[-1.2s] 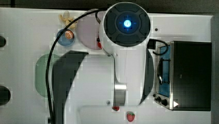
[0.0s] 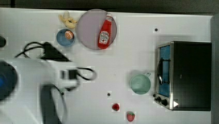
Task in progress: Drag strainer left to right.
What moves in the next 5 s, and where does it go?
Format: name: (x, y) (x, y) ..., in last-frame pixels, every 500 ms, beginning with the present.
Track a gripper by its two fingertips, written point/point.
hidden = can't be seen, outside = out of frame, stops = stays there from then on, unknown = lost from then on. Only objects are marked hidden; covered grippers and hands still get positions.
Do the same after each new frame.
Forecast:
green oval strainer: (51, 76) (51, 76) (51, 76) (51, 76) (52, 76) (56, 75) (64, 75) (74, 75) (85, 75) (96, 76) (107, 75)
gripper: (73, 80)/(57, 65) (45, 90)/(36, 75) (48, 87)/(45, 72) (54, 83)/(53, 69) (64, 79)/(64, 65) (69, 80)/(69, 66) (74, 79)/(75, 65) (83, 78)/(84, 65) (96, 80)/(97, 67) (106, 79)/(106, 66) (115, 81)/(116, 67)

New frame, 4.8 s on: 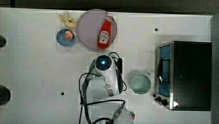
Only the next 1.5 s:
green oval strainer: (102, 76) (113, 74) (119, 74) (119, 74)
gripper: (111, 82)/(112, 68) (121, 80)/(121, 66) (127, 81)/(127, 68) (118, 84)/(113, 68)

